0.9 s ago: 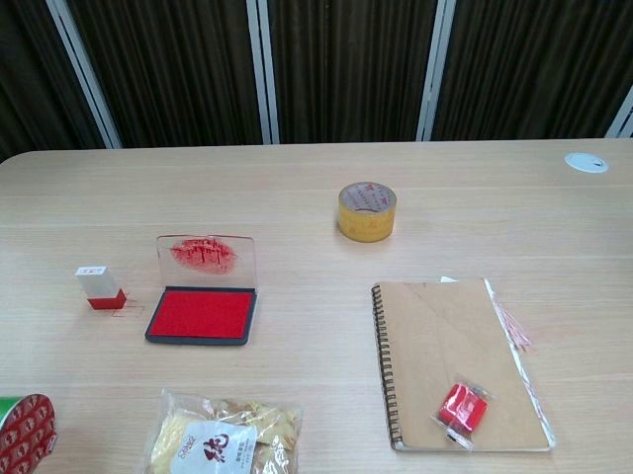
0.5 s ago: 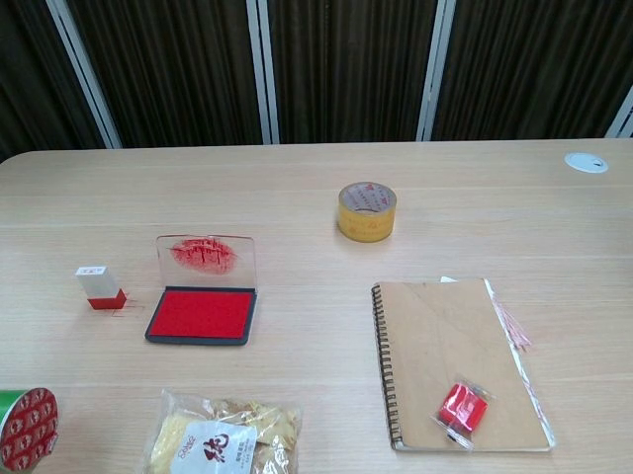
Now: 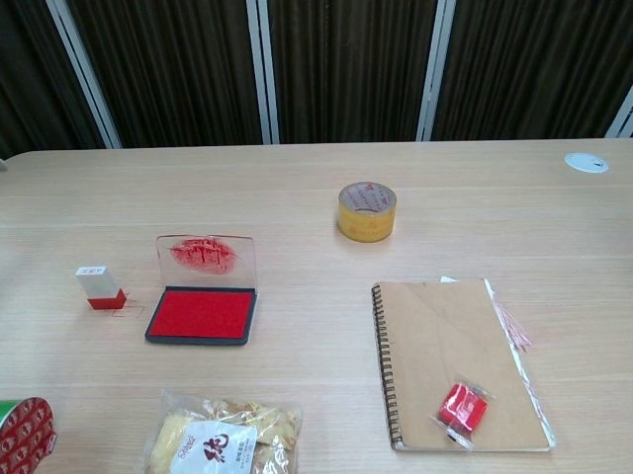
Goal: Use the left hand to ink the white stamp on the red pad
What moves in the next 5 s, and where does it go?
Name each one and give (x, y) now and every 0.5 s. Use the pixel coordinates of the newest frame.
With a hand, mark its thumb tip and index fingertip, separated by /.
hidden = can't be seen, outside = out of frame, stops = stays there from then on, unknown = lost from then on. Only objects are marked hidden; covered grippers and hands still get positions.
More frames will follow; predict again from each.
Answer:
white stamp with red base: (101, 288) (101, 288) (101, 288) (101, 288) (101, 288) (102, 288) (106, 284) (143, 276) (181, 288) (190, 295) (195, 299)
left robot hand: (0, 255)/(7, 169) (61, 280)/(75, 225) (84, 278)/(93, 247) (91, 283)/(101, 259) (97, 284)/(105, 264) (101, 283)/(106, 269) (107, 278)/(110, 265) (144, 267)/(147, 254) (187, 282)/(188, 267) (196, 290)/(197, 274) (202, 296)/(202, 280)

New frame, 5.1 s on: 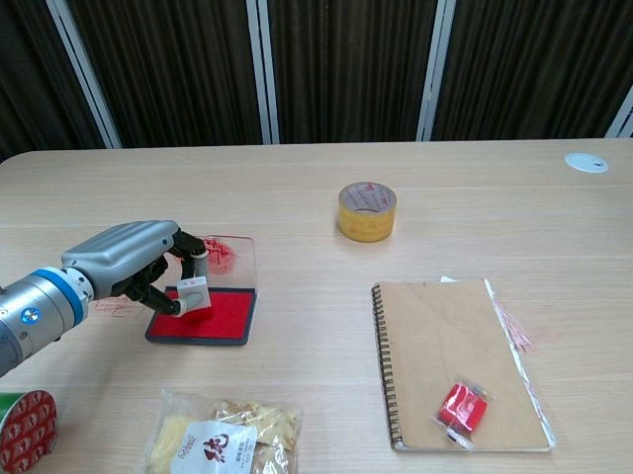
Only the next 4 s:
white stamp with red base: (195, 299) (190, 287) (129, 250) (116, 274) (115, 284) (117, 281) stops
left robot hand: (202, 296)/(202, 280) (196, 282)/(196, 266) (132, 243)/(133, 227) (113, 270)/(113, 256) (108, 286)/(107, 265) (103, 279)/(103, 252) (83, 256)/(87, 208) (23, 219)/(36, 101) outside

